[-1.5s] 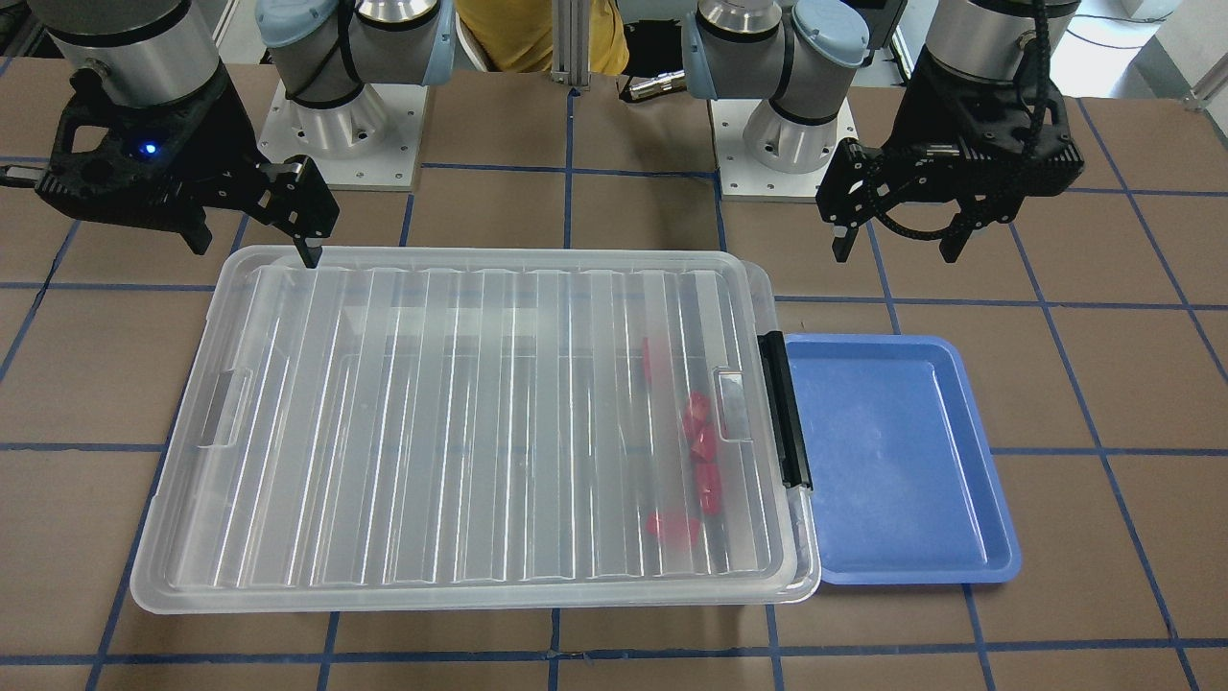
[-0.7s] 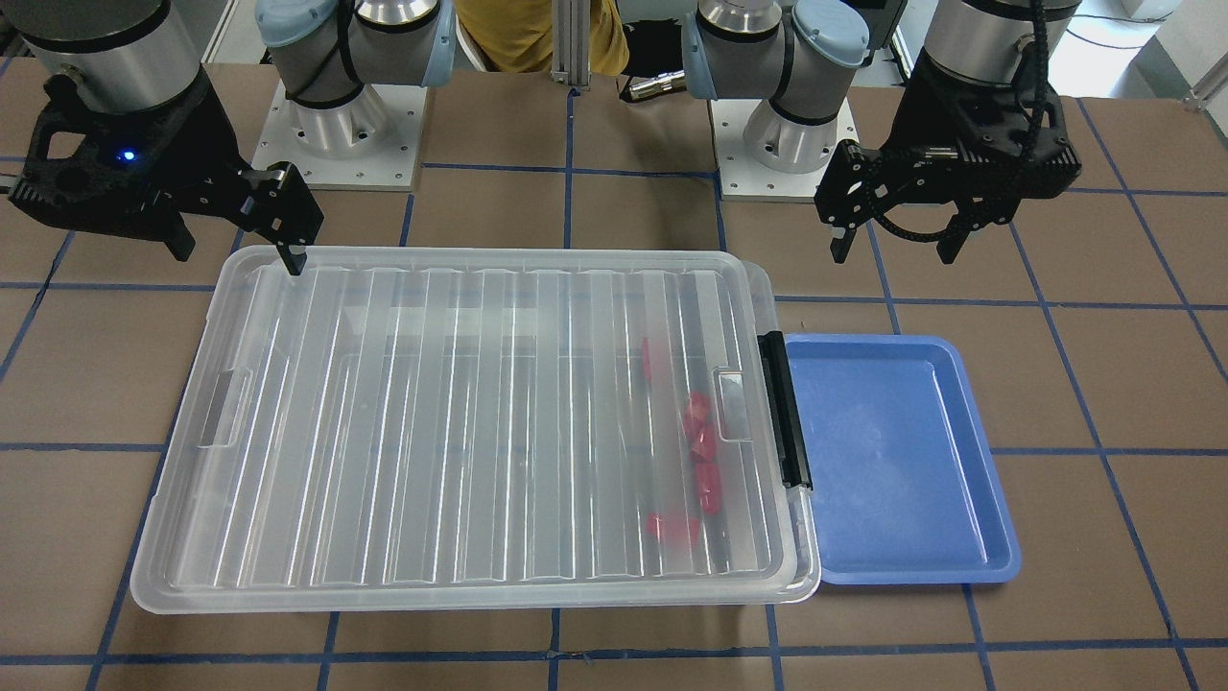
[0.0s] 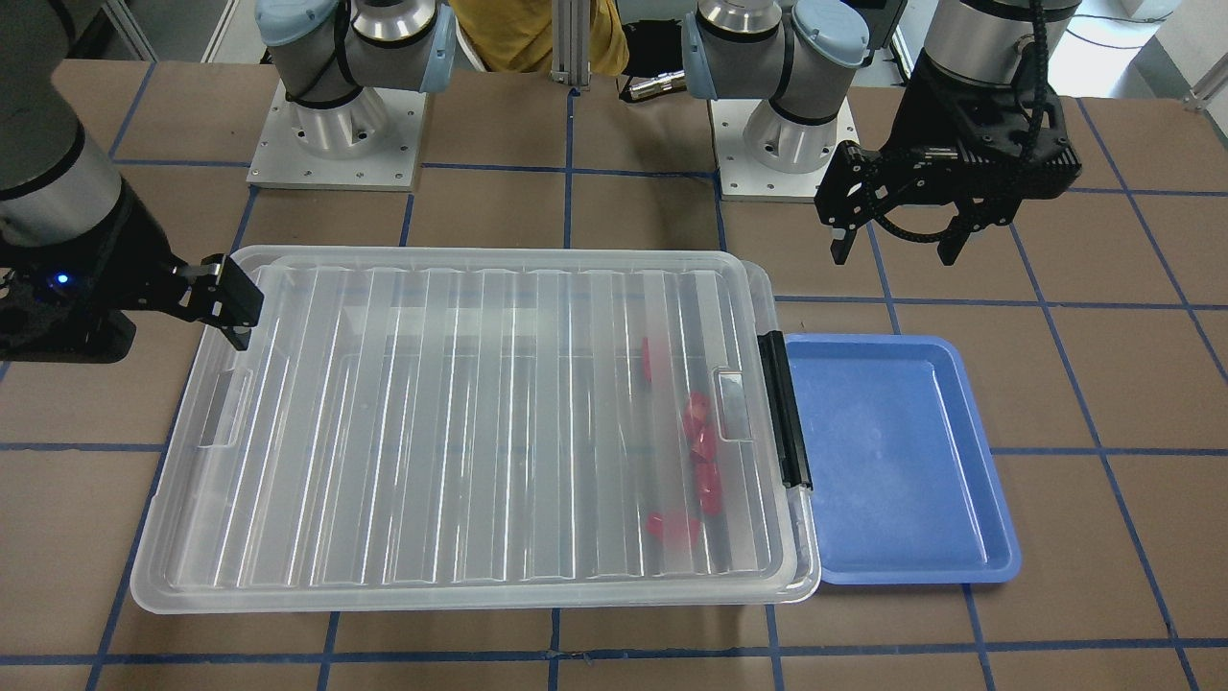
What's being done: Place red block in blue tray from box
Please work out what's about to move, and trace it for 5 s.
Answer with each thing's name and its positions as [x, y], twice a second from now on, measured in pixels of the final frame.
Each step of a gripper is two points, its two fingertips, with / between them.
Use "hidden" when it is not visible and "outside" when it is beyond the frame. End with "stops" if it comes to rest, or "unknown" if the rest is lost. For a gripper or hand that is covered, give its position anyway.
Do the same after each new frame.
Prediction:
clear plastic box lid: [476, 415] [476, 415] [475, 415] [464, 415] [452, 415] [418, 412] [365, 409] [314, 405] [283, 402] [265, 401] [254, 400]
robot's left gripper: [938, 260]/[841, 259] [938, 260]/[841, 259] [938, 260]/[841, 259] [938, 260]/[841, 260] [938, 261]/[841, 260] [937, 261]/[841, 260] [938, 261]/[841, 260] [933, 265]/[837, 264] [912, 265]/[819, 265] [826, 291]/[738, 287] [740, 345]/[660, 335]
robot's right gripper: [243, 337]/[136, 334] [205, 387]/[107, 387] [217, 408]/[126, 408] [214, 411]/[124, 411] [184, 411]/[96, 409] [141, 410]/[53, 407] [80, 401]/outside [36, 391]/outside outside outside outside

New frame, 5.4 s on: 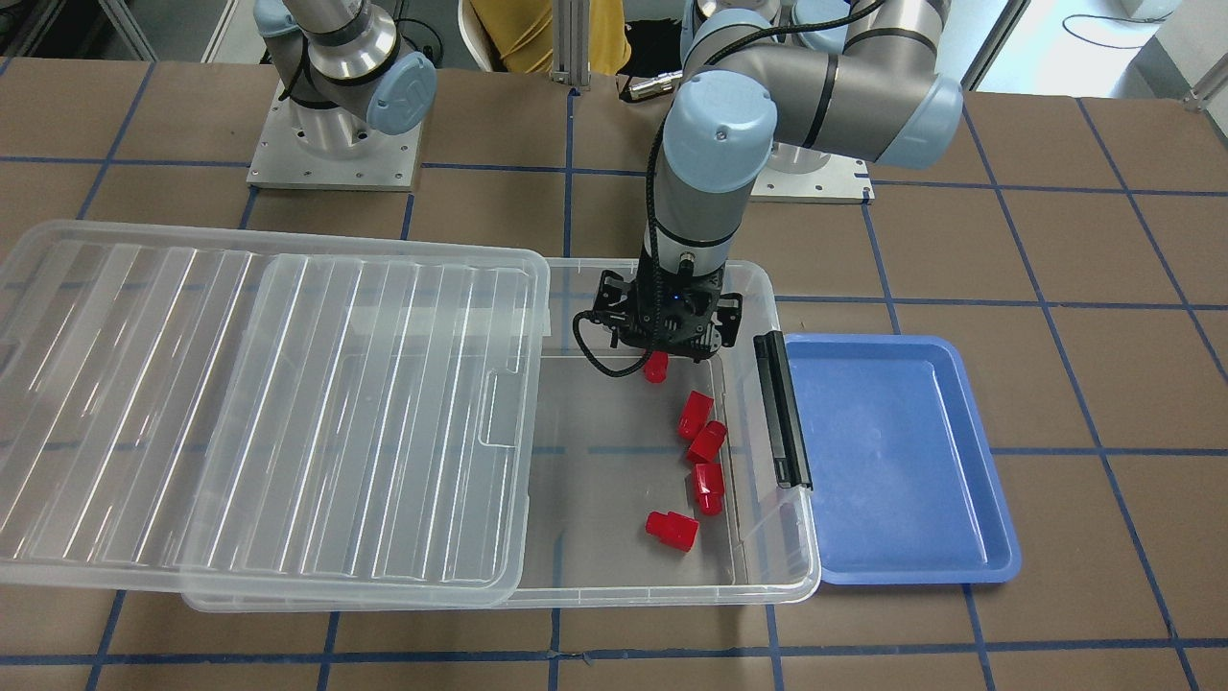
red block: [654, 359] [654, 359] [654, 359] [654, 359] [654, 359] [654, 359] [696, 348] [753, 333] [806, 349] [856, 395] [906, 440]
robot's left gripper: [686, 356]/[612, 343] [670, 349]/[604, 334] [679, 354]/[615, 342] [688, 356]/[626, 351] [682, 352]/[622, 351] [659, 363]/[630, 362] [659, 366]/[635, 365] [708, 331]/[679, 331] [890, 325]/[860, 327] [945, 401]/[919, 401] [908, 427]/[885, 427]
robot's right gripper: outside outside outside [19, 223]/outside [222, 236]/[119, 219] [244, 250]/[144, 233] stops

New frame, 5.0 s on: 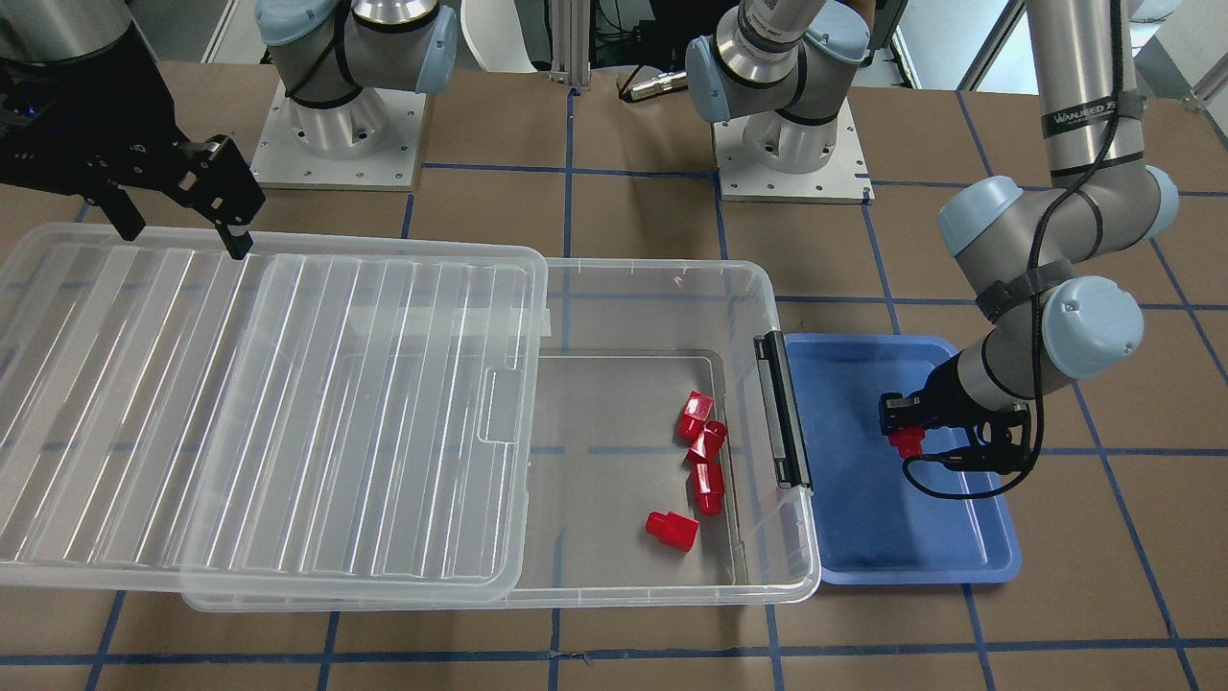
clear plastic box lid: [246, 399] [246, 399] [246, 399] [246, 399] [246, 399] [246, 399] [246, 399] [288, 399] [333, 399] [378, 399] [412, 399]
robot's left gripper: [909, 427]/[885, 427] [934, 427]/[878, 427] [939, 389]/[860, 386] [912, 315]/[820, 316] [899, 289]/[804, 288] [912, 276]/[816, 276] [912, 275]/[818, 276] [916, 271]/[821, 272] stops
robot's right gripper: [241, 252]/[141, 235] [241, 252]/[142, 235] [187, 267]/[84, 247] outside outside outside outside outside [26, 405]/outside [76, 405]/outside [119, 413]/[31, 415]

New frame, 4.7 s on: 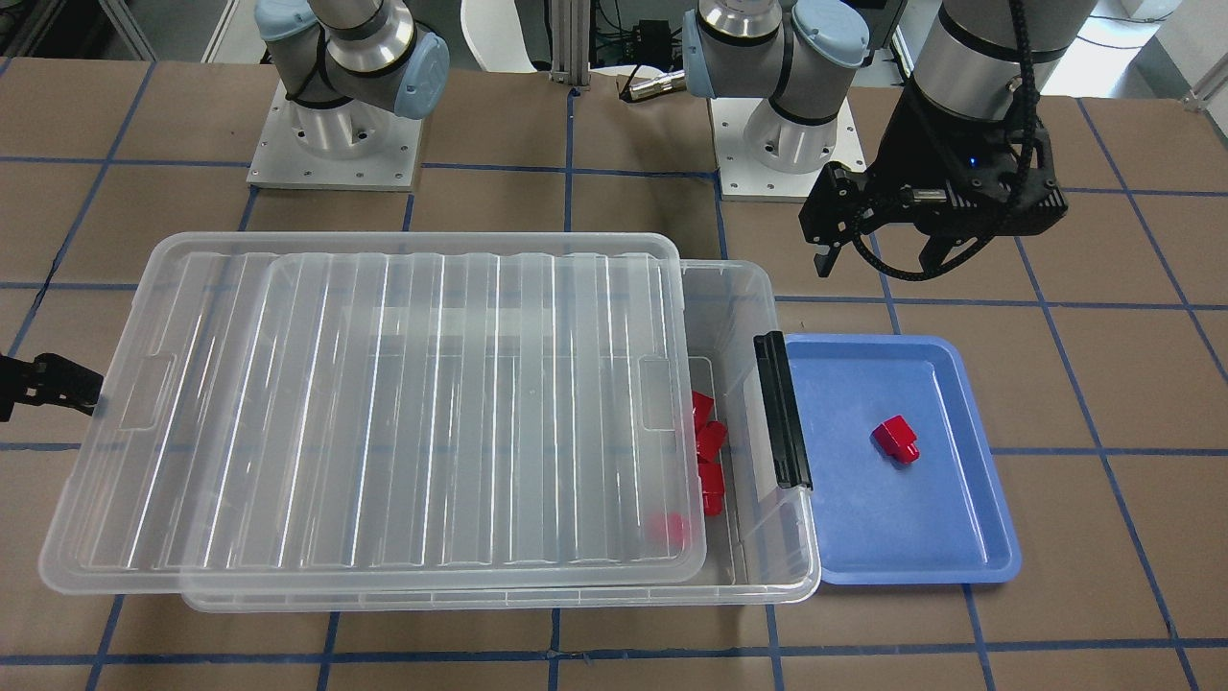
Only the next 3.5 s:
clear plastic box lid: [397, 399] [423, 399] [448, 399] [468, 399] stops
robot's right gripper: [98, 409]/[10, 412] [134, 415]/[47, 417] [170, 422]/[82, 421] [153, 424]/[61, 423] [106, 347]/outside [214, 256]/[113, 241] [343, 271]/[243, 256] [348, 274]/[248, 260]

